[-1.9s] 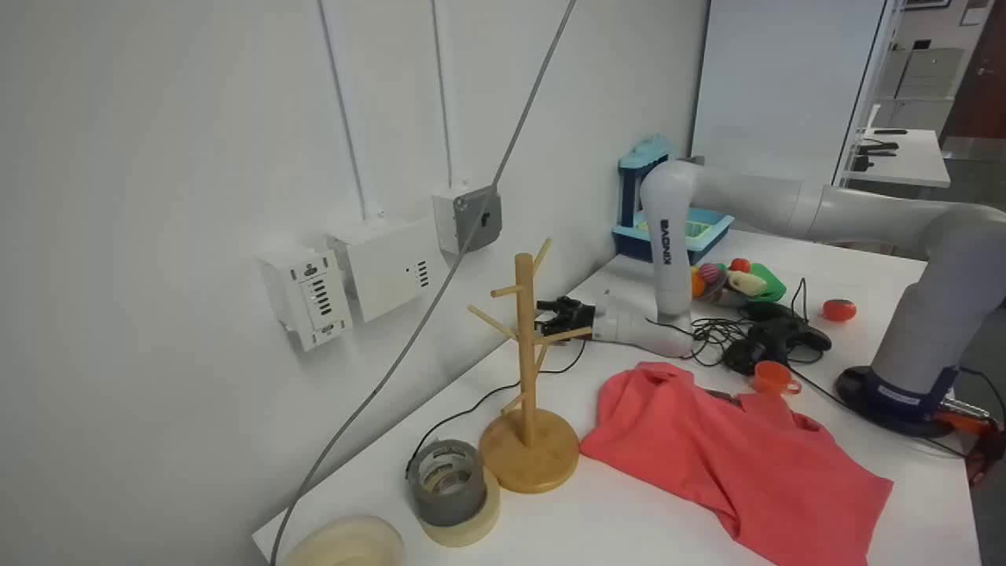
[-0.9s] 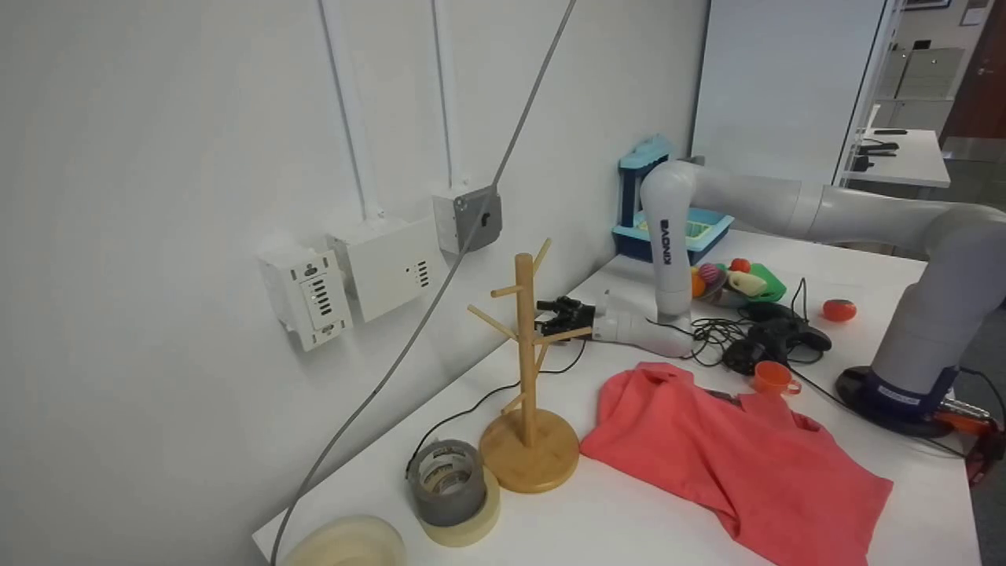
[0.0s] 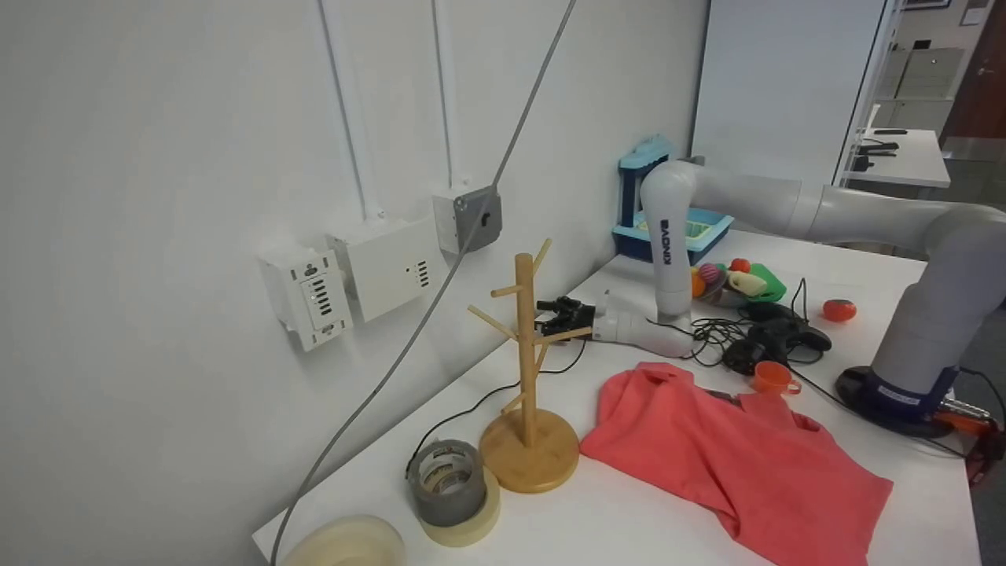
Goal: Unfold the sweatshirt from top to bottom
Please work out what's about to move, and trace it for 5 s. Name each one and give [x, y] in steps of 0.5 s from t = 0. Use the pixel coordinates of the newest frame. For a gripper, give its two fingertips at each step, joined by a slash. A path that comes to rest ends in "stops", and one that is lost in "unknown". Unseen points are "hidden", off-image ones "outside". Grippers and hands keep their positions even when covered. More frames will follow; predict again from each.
gripper: outside outside outside outside outside outside outside outside outside [1004, 326]/outside [973, 365]/[962, 408]

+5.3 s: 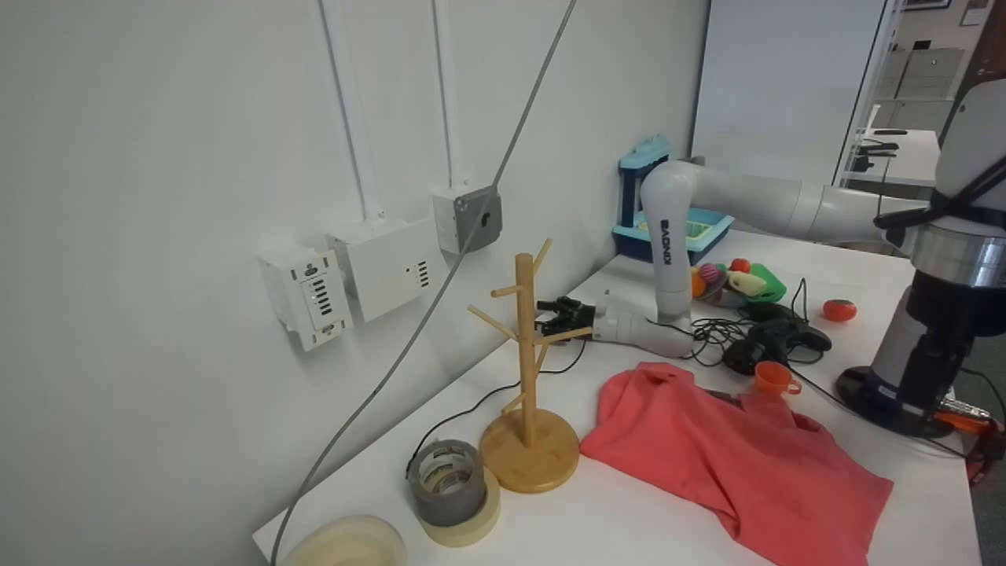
gripper: [935, 385]/[911, 423] [930, 397]/[907, 437] [919, 416]/[895, 454] [911, 429]/[883, 464] [914, 454]/[883, 487] [906, 467]/[885, 503] [890, 464]/[876, 500] [881, 470]/[867, 505] [871, 477]/[863, 495] [858, 477]/[857, 479] [867, 464]/[866, 467]

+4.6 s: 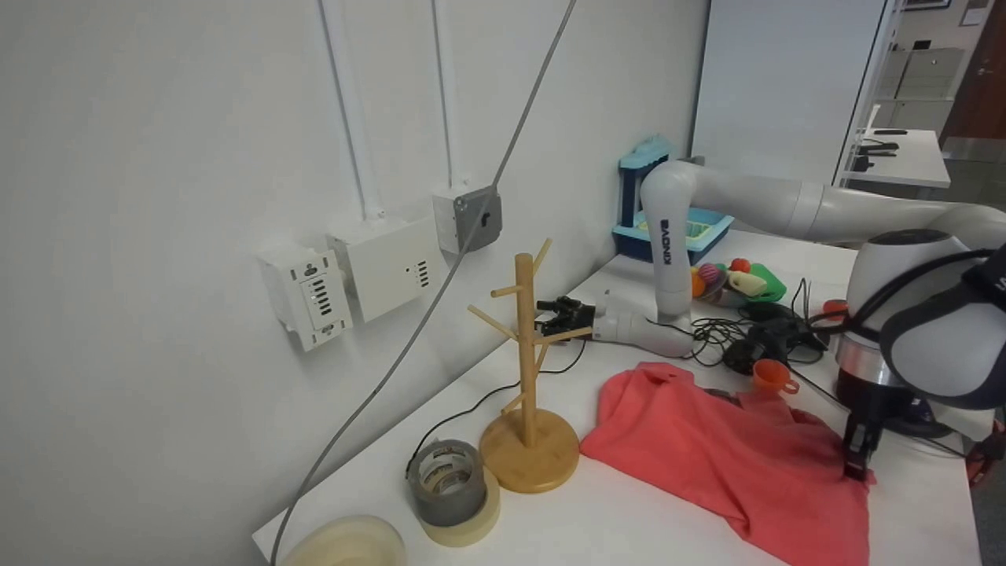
red sweatshirt: [737, 459] [740, 461] [739, 467] [737, 473] [735, 479] [734, 487] [732, 497] stops
gripper: [856, 473]/[855, 475] [871, 467]/[871, 470] [861, 513]/[863, 517] outside outside outside outside outside outside [772, 478]/[823, 552] [780, 487]/[832, 562]

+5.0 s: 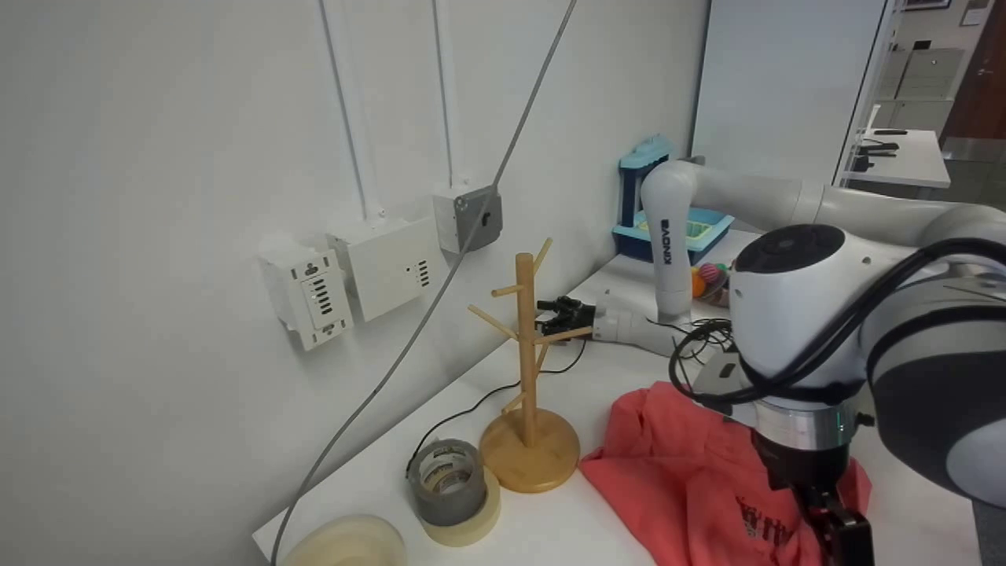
red sweatshirt: [732, 498] [732, 498] [732, 498] [732, 498] [732, 498] [732, 499] [728, 502] [720, 507] [713, 510] [710, 513] [705, 517]
gripper: [780, 487]/[832, 562] [756, 475]/[795, 542] [740, 460]/[772, 522] [727, 461]/[755, 517] [726, 484]/[738, 512] [720, 502]/[721, 504] [676, 557]/[677, 559] outside outside outside outside

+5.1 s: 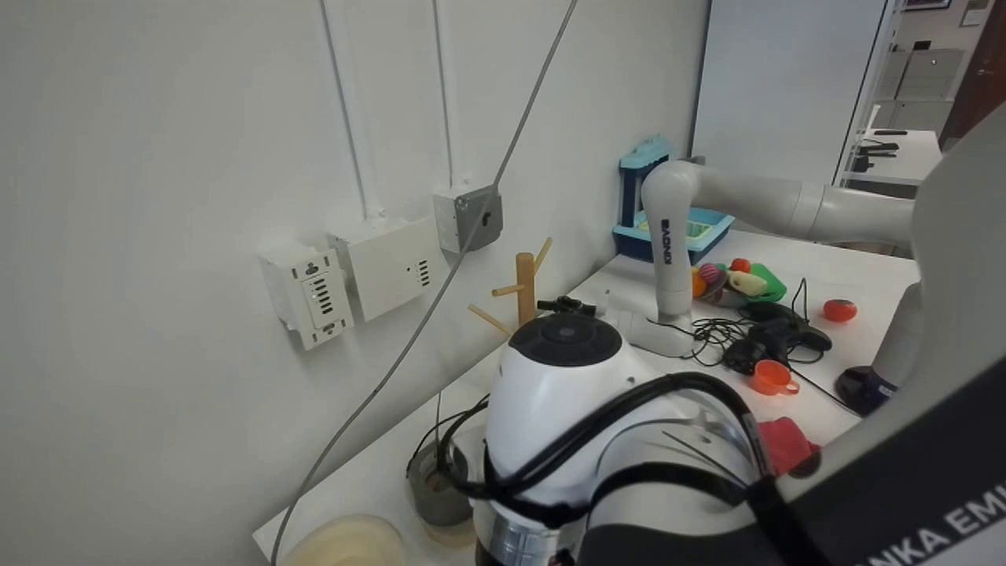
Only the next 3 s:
gripper: outside outside outside [664, 552]/outside [798, 469]/outside [883, 403]/[932, 518] [883, 356]/[931, 465]

